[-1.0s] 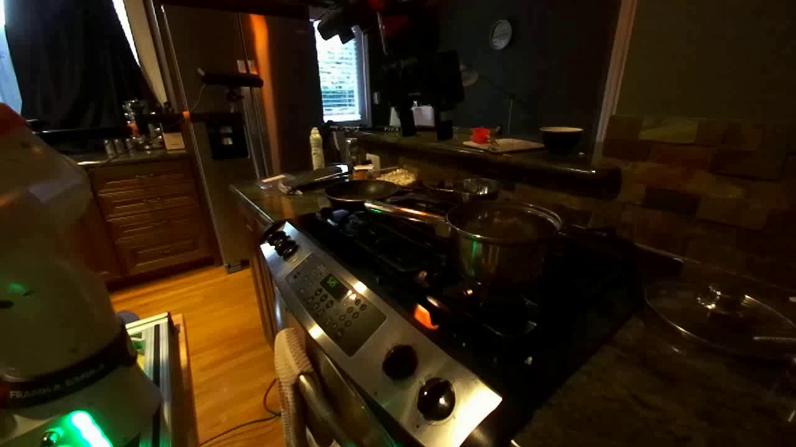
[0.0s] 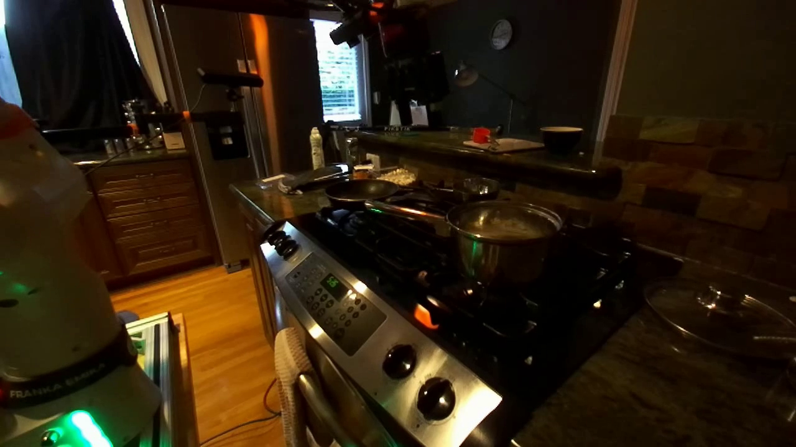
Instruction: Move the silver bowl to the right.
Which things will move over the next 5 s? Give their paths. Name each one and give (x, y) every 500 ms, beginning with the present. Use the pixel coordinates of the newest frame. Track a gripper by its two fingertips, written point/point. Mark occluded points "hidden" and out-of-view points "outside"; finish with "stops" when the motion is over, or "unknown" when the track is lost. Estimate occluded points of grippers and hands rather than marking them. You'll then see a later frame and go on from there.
silver bowl: (474, 192) (474, 192) (474, 192) (474, 192) (474, 192) (473, 192) (474, 186) (481, 167) (486, 156) (489, 158) (515, 164)
black robot gripper: (407, 127)/(437, 130) (439, 136)/(458, 143) (469, 153)/(481, 164) (481, 185)/(489, 198) (477, 195)/(483, 207) (476, 199)/(479, 203) (478, 190)/(482, 193) (486, 165)/(490, 168) (491, 150)/(495, 153) (491, 149)/(494, 153) (515, 156)/(518, 160)

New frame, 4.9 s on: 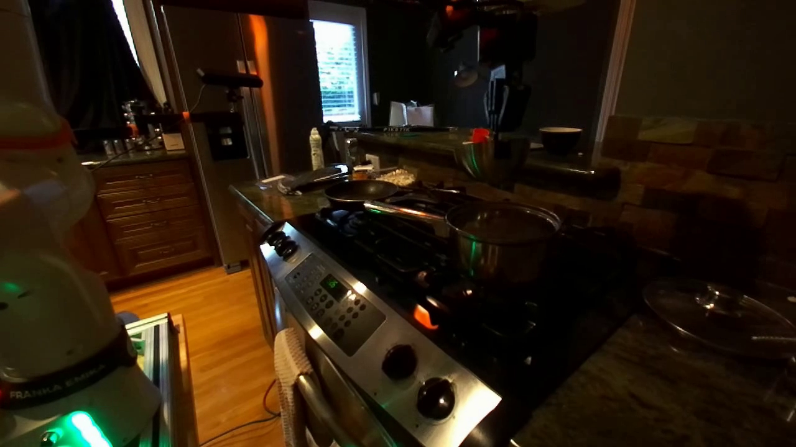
silver bowl: (491, 160) (579, 173) (667, 186) (739, 250) (752, 308) (729, 323) (707, 328) (688, 333) (670, 334) stops
black robot gripper: (491, 149)/(494, 153) (580, 174)/(583, 179) (669, 200)/(673, 204) (751, 275)/(758, 280) (774, 334)/(781, 339) (749, 347)/(757, 352) (724, 351)/(732, 357) (703, 355)/(711, 361) (672, 348)/(703, 372) (663, 294)/(739, 333) (658, 262)/(761, 309)

